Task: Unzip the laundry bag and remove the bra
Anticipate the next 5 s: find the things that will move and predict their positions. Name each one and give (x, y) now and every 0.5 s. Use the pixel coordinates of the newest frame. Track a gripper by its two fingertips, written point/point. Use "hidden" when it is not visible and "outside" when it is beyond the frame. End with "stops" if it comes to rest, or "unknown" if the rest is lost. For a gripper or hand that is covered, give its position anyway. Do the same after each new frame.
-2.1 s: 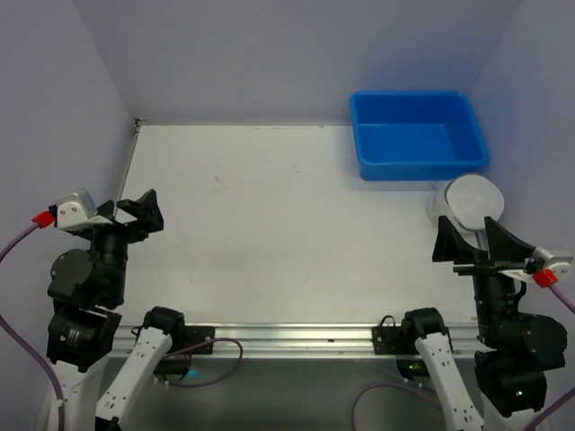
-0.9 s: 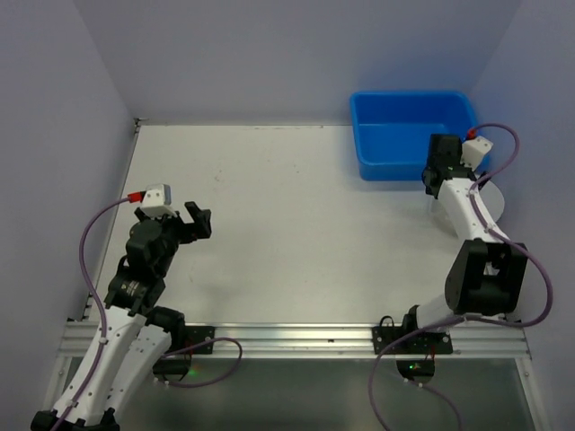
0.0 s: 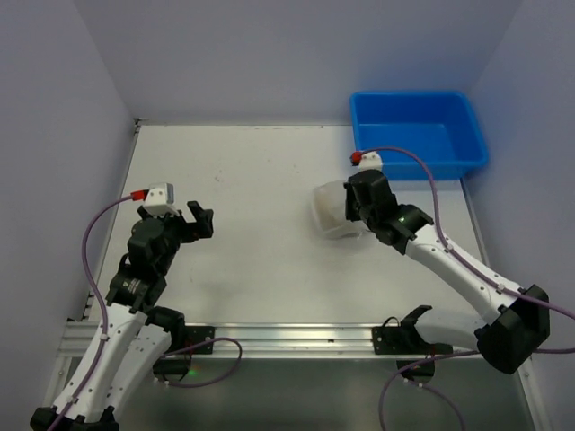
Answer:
white mesh laundry bag: (342, 210) (278, 237) (294, 194) (283, 213) (286, 221) (287, 221) (288, 221) (284, 222) (276, 223) stops
robot's left gripper: (179, 212)/(211, 210) (185, 213)/(215, 212) (187, 211)/(217, 209) (183, 221)/(212, 214) (199, 228)/(223, 217) (254, 232)/(275, 224) (260, 223)/(277, 217) (271, 222)/(272, 222) stops
robot's right gripper: (348, 201)/(348, 201) (281, 245)/(281, 245) (293, 192)/(293, 192) (264, 223)/(265, 222) (233, 208)/(260, 193) (306, 208)/(335, 205) (304, 227)/(327, 223) (287, 249)/(304, 241) (289, 249)/(296, 247) (284, 248)/(291, 245) (283, 245)/(287, 243)

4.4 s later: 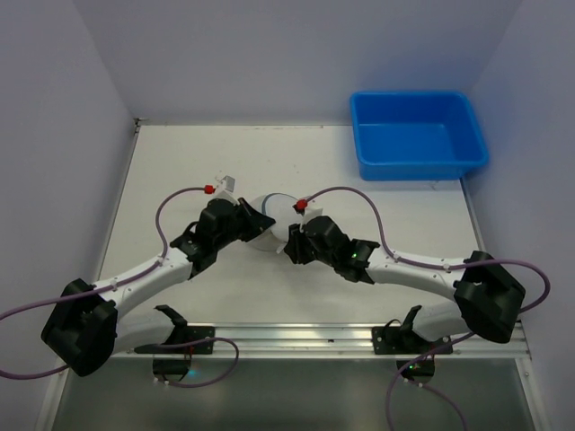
white mesh laundry bag: (276, 223) (274, 221) (273, 220) (278, 219) (283, 213) (271, 214) (266, 211) (272, 211) (291, 211) (296, 224) (296, 240)
robot's left gripper: (273, 220)/(273, 220) (273, 219)/(273, 219) (272, 219)/(272, 219) (268, 216)/(268, 216) (262, 199)/(284, 194) (227, 222)/(248, 209) (243, 233)/(255, 223) (256, 225)/(256, 225) (262, 196)/(268, 195) (241, 210)/(262, 199) (267, 220)/(270, 218)
robot's right gripper: (285, 248)/(292, 246) (283, 245)/(288, 243) (287, 238)/(287, 238) (322, 227)/(322, 227) (296, 239)/(296, 239) (262, 235)/(262, 235) (256, 235)/(256, 235) (295, 235)/(295, 235) (303, 235)/(303, 235) (265, 231)/(265, 231) (266, 233)/(266, 233)

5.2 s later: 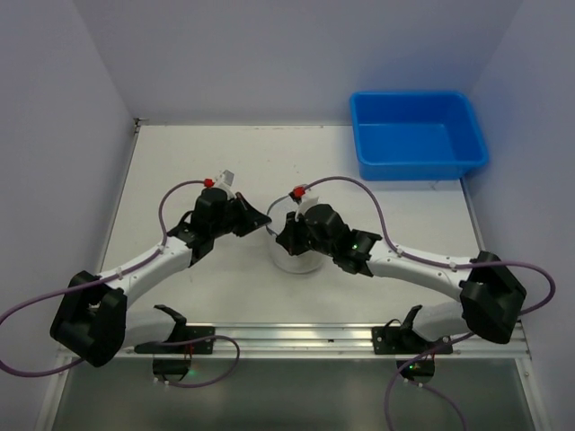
white mesh laundry bag: (296, 234) (291, 222) (285, 216) (284, 222) (286, 219) (284, 218) (283, 217) (284, 222) (286, 225) (285, 228) (283, 232)
robot's left gripper: (269, 219)/(269, 219) (272, 195)/(272, 195) (241, 196)/(262, 189) (260, 215)/(261, 215) (259, 217)/(259, 217) (248, 225)/(254, 223) (236, 225)/(251, 220) (240, 229)/(253, 225) (248, 235)/(258, 229) (259, 238)/(259, 238) (260, 241)/(260, 241)
robot's right gripper: (277, 239)/(277, 239) (300, 245)/(300, 245) (258, 232)/(258, 232) (256, 233)/(256, 233) (302, 245)/(302, 245) (310, 235)/(316, 233) (288, 213)/(305, 208) (286, 225)/(303, 223) (292, 245)/(308, 244) (302, 240)/(319, 240) (281, 212)/(312, 210)

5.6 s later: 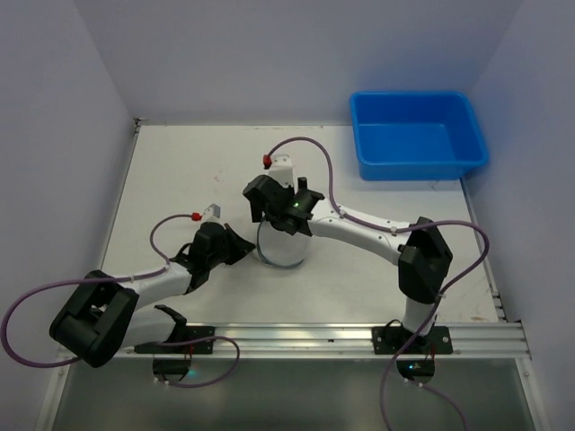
white mesh laundry bag: (281, 237) (289, 244) (298, 245) (299, 241) (298, 240) (297, 237) (298, 236) (297, 239) (298, 239) (293, 238) (293, 237)
robot's left gripper: (253, 245)/(253, 245) (251, 246)/(251, 246) (252, 246)/(252, 246) (252, 246)/(252, 246) (251, 246)/(251, 246) (251, 246)/(251, 246) (251, 247)/(251, 247) (249, 247)/(251, 245) (239, 240)/(254, 232) (241, 221)/(259, 218) (251, 219)/(262, 218)
robot's right gripper: (263, 208)/(295, 204) (290, 228)/(323, 225) (327, 251)/(360, 251) (283, 235)/(307, 231) (276, 226)/(298, 224) (276, 225)/(295, 223) (282, 221)/(283, 221) (286, 223)/(287, 223) (285, 225)/(285, 224) stops

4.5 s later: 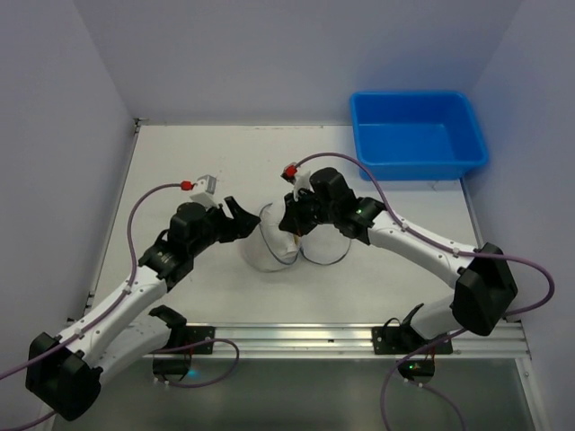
white mesh laundry bag: (293, 238) (293, 237) (292, 236) (292, 237) (292, 237) (292, 237) (292, 237) (290, 239) (288, 240) (281, 245) (282, 246)
white bra: (280, 232) (279, 228) (278, 216) (365, 127) (404, 94) (380, 132) (387, 145) stops
robot's left gripper: (240, 221)/(259, 218) (250, 220)/(262, 218) (252, 218)/(252, 218) (252, 221)/(252, 221) (255, 223)/(255, 223) (258, 224)/(258, 224) (258, 225)/(258, 225) (256, 223)/(256, 223) (253, 227)/(253, 227) stops
robot's right gripper: (281, 226)/(281, 226) (281, 225)/(282, 225) (286, 212)/(286, 212) (345, 122)/(345, 122) (411, 90)/(411, 90) (383, 124)/(385, 126) (381, 121)/(405, 134) (279, 206)/(302, 200) (268, 233)/(286, 224) (264, 239)/(273, 233) (258, 237)/(268, 231)

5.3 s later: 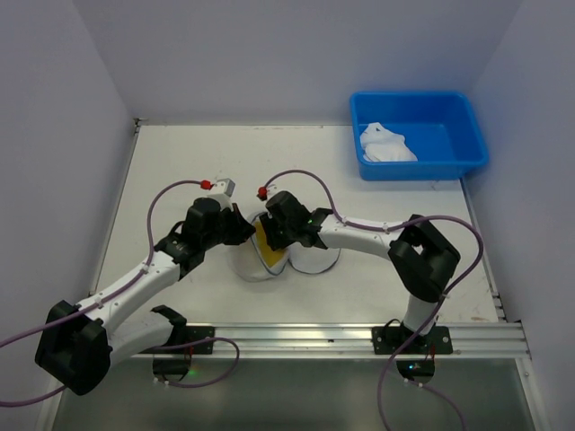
white mesh laundry bag: (282, 246) (287, 251) (287, 251) (287, 251) (287, 251) (287, 251) (287, 252) (285, 253) (284, 254) (294, 238) (293, 232)
yellow bra: (267, 245) (270, 241) (289, 202) (392, 91) (430, 140) stops
robot's left gripper: (254, 228)/(254, 228) (252, 229)/(252, 229) (249, 233)/(249, 233) (251, 235)/(251, 235) (254, 236)/(254, 236) (255, 236)/(255, 236) (256, 236)/(256, 236) (247, 246)/(247, 246) (245, 254)/(245, 254) (264, 246)/(264, 246) (282, 247)/(282, 247)
robot's right gripper: (268, 243)/(275, 239) (267, 233)/(267, 233) (301, 185)/(301, 185) (423, 72)/(423, 72) (444, 121)/(444, 121) (436, 120)/(449, 138) (397, 121)/(419, 138) (338, 238)/(361, 245) (326, 251)/(335, 253) (347, 209)/(347, 209) (293, 224)/(293, 224)

